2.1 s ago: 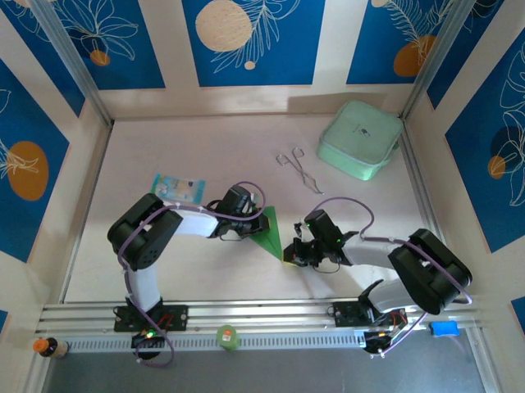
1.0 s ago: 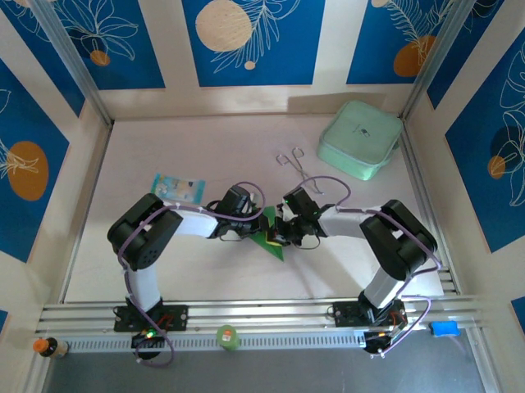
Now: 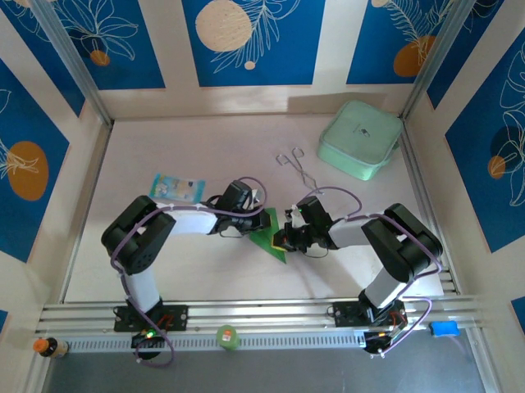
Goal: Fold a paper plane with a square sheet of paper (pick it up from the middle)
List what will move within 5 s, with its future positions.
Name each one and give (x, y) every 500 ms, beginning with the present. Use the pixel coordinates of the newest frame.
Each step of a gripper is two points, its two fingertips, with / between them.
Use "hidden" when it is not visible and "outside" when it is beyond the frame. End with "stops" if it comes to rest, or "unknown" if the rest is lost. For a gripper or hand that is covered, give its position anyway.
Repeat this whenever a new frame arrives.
robot's left gripper: (270, 225)/(271, 224) (270, 232)/(271, 231) (267, 226)/(267, 226) (258, 214)/(258, 214) (248, 206)/(248, 205) (265, 215)/(266, 215) (267, 229)/(268, 229) stops
robot's right gripper: (273, 245)/(273, 245) (273, 245)/(273, 245) (274, 246)/(274, 246) (275, 245)/(275, 245) (275, 246)/(275, 246) (275, 246)/(275, 246) (278, 248)/(278, 248) (268, 237)/(269, 237) (276, 248)/(276, 248) (278, 246)/(279, 246) (278, 254)/(279, 254)

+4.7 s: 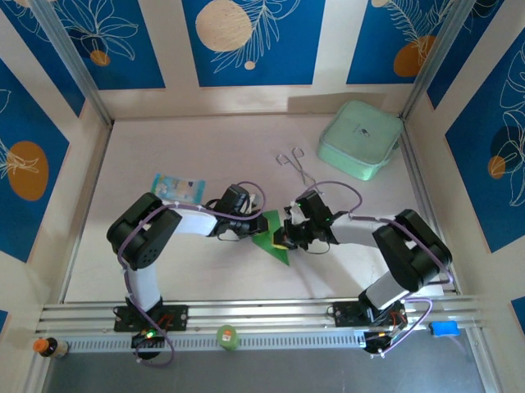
green folded paper: (268, 234) (268, 234) (268, 234) (268, 234) (268, 234) (268, 234) (268, 234) (268, 234) (266, 231) (260, 224) (256, 219)
robot's left gripper: (267, 229)/(268, 229) (267, 229)/(268, 229) (267, 229)/(268, 229) (267, 229)/(268, 229) (267, 229)/(268, 229) (267, 229)/(268, 229) (267, 229)/(268, 229) (272, 233)/(272, 233) (277, 241)/(277, 241) (269, 230)/(270, 230) (266, 225)/(266, 225)
robot's right gripper: (273, 243)/(273, 243) (283, 259)/(283, 259) (292, 268)/(292, 268) (277, 251)/(277, 252) (285, 264)/(285, 264) (287, 251)/(287, 251) (281, 254)/(281, 254) (281, 254)/(281, 254) (281, 254)/(281, 254) (281, 254)/(281, 254) (281, 248)/(281, 248)

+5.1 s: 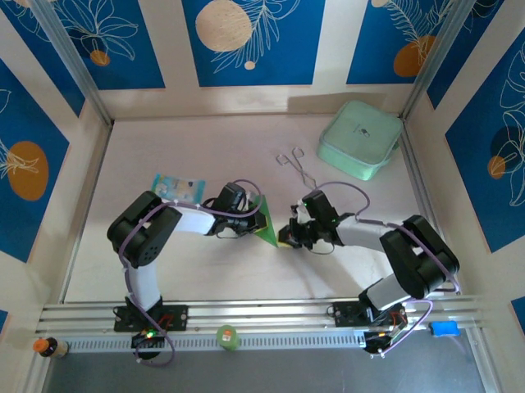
green folded paper: (256, 219) (256, 219) (257, 219) (258, 221) (263, 228) (266, 233) stops
robot's left gripper: (266, 225)/(266, 225) (266, 225)/(266, 225) (260, 218)/(260, 218) (246, 204)/(246, 204) (241, 200)/(242, 200) (264, 222)/(265, 222) (262, 227)/(262, 227) stops
robot's right gripper: (278, 241)/(278, 241) (272, 240)/(272, 240) (272, 242)/(272, 242) (273, 244)/(273, 244) (277, 250)/(277, 251) (283, 256)/(283, 256) (287, 250)/(292, 253) (287, 261)/(293, 264) (286, 261)/(292, 264) (287, 262)/(293, 265) (291, 261)/(297, 264)

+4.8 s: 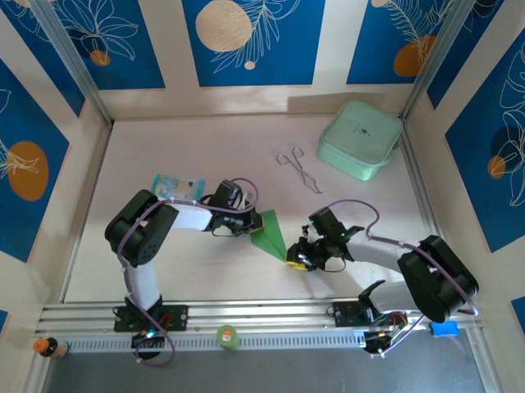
green folded paper: (268, 234) (268, 234) (268, 233) (268, 233) (268, 233) (268, 232) (270, 230) (286, 218) (299, 208) (291, 216) (283, 224)
robot's left gripper: (262, 227)/(263, 226) (265, 219)/(266, 218) (263, 224)/(264, 223) (264, 224)/(264, 224) (264, 224)/(264, 224) (264, 224)/(264, 223) (262, 222)/(266, 220) (252, 203)/(258, 200) (230, 195)/(238, 193) (207, 197)/(217, 194) (213, 204)/(222, 201)
robot's right gripper: (288, 261)/(293, 264) (292, 261)/(298, 264) (289, 261)/(295, 264) (288, 261)/(294, 265) (285, 256)/(290, 260) (284, 250)/(289, 253) (286, 250)/(286, 250) (296, 235)/(296, 235) (313, 229)/(313, 229) (289, 244)/(290, 243) (279, 238)/(284, 238)

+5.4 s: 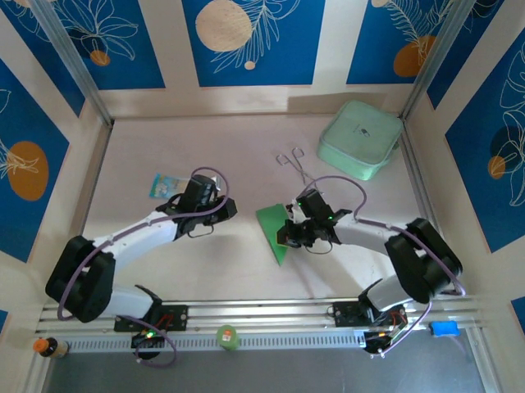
robot's left gripper: (230, 210)/(234, 208) (235, 212)/(239, 210) (251, 215)/(253, 214) (269, 221)/(271, 221) (268, 227)/(269, 226) (268, 226)/(269, 226) (268, 226)/(269, 226) (268, 226)/(269, 226) (268, 226)/(269, 226) (265, 223)/(270, 221) (271, 227)/(273, 227)
robot's right gripper: (278, 241)/(278, 241) (276, 244)/(276, 245) (273, 240)/(275, 242) (295, 235)/(300, 239) (289, 238)/(295, 243) (287, 236)/(293, 241) (284, 227)/(289, 231) (282, 224)/(287, 228) (282, 223)/(284, 224) (286, 226)/(286, 226) (290, 230)/(290, 230)

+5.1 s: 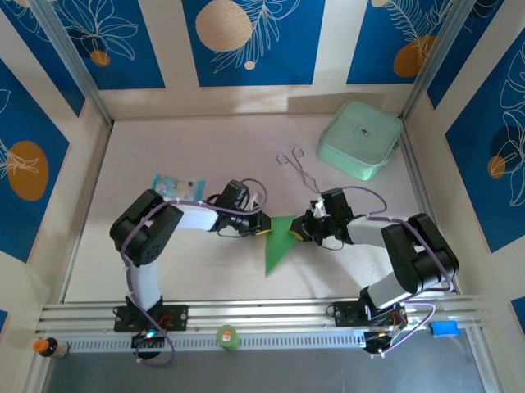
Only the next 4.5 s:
robot's left gripper: (271, 230)/(273, 229) (271, 231)/(273, 231) (268, 227)/(274, 225) (280, 247)/(290, 254) (272, 246)/(282, 255) (273, 249)/(278, 253) (275, 250)/(276, 252) (276, 251)/(277, 251) (280, 253)/(281, 253) (283, 251)/(283, 252)
robot's right gripper: (289, 230)/(290, 231) (288, 228)/(290, 230) (290, 228)/(290, 228) (294, 225)/(294, 225) (294, 224)/(295, 224) (294, 224)/(295, 224) (294, 224)/(295, 224) (295, 223)/(297, 227) (306, 216)/(311, 222) (302, 223)/(305, 227)

